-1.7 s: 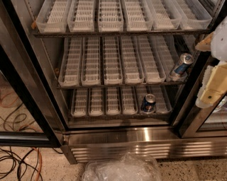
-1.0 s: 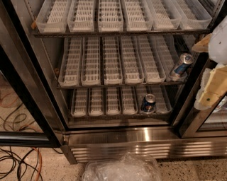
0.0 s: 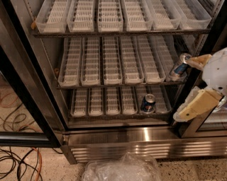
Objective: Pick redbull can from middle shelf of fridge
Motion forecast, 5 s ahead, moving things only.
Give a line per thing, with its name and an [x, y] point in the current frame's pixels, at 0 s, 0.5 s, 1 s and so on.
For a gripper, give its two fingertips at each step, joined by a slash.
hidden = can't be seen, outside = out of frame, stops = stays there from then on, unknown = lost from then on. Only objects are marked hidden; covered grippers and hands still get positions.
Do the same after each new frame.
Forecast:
yellow-fingered robot gripper: [176, 118]/[186, 62] [171, 117]/[186, 62] [166, 116]/[185, 63] [153, 116]/[178, 67] [139, 118]/[170, 74] [128, 119]/[163, 79] [125, 116]/[161, 76] [123, 121]/[162, 85] [123, 123]/[165, 94] [125, 122]/[169, 100] [129, 123]/[174, 104]

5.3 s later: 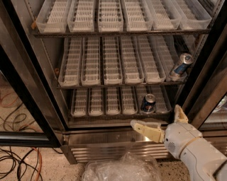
yellow-fingered robot gripper: [132, 123]/[177, 106] [138, 119]/[187, 104] [139, 117]/[189, 102] [138, 115]/[188, 100] [139, 111]/[188, 98] [139, 108]/[188, 96] [138, 106]/[188, 94] [136, 94]/[187, 86] [135, 96]/[187, 86] [136, 96]/[188, 88] [140, 95]/[191, 92]

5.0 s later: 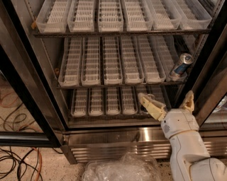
yellow-fingered robot gripper: [140, 95]/[191, 92] [139, 96]/[191, 92] [139, 95]/[190, 89] [138, 91]/[189, 85] [139, 87]/[188, 84] [138, 86]/[188, 85] [137, 86]/[186, 87] [137, 85]/[186, 86] [140, 81]/[188, 84] [144, 77]/[189, 82] [151, 76]/[182, 80]

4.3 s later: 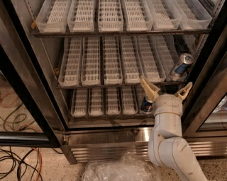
yellow-fingered robot gripper: [142, 77]/[191, 83] [148, 76]/[184, 81] [155, 75]/[178, 78] [158, 75]/[175, 77] [156, 75]/[176, 77] [160, 74]/[178, 78] [162, 72]/[182, 78] [164, 70]/[183, 76] [165, 68]/[184, 75] [166, 66]/[185, 73] [169, 65]/[187, 72]

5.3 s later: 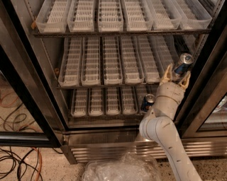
blue and silver Red Bull can: [181, 66] [181, 66] [181, 65] [180, 65] [180, 64] [180, 64] [180, 65] [181, 64] [184, 61] [186, 58] [187, 61]
yellow-fingered robot gripper: [171, 64]/[189, 72] [171, 63]/[189, 70] [171, 61]/[190, 68] [173, 58]/[191, 65] [175, 56]/[193, 63] [176, 56]/[192, 62] [177, 57]/[191, 63] [177, 55]/[192, 62] [180, 52]/[195, 61] [182, 49]/[197, 57] [182, 52]/[199, 60]

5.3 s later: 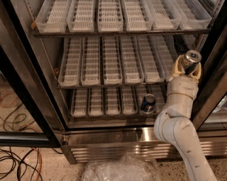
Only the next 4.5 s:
blue and silver Red Bull can: [187, 65] [186, 71] [182, 74] [178, 76] [168, 83] [167, 91] [161, 95] [161, 95] [155, 96] [150, 98]
yellow-fingered robot gripper: [182, 56]/[199, 63] [178, 62]/[197, 68] [174, 67]/[193, 71] [168, 71]/[189, 73] [157, 80]/[180, 80] [156, 89]/[179, 86] [149, 95]/[173, 89] [148, 94]/[172, 89] [142, 97]/[165, 89] [136, 100]/[159, 90]

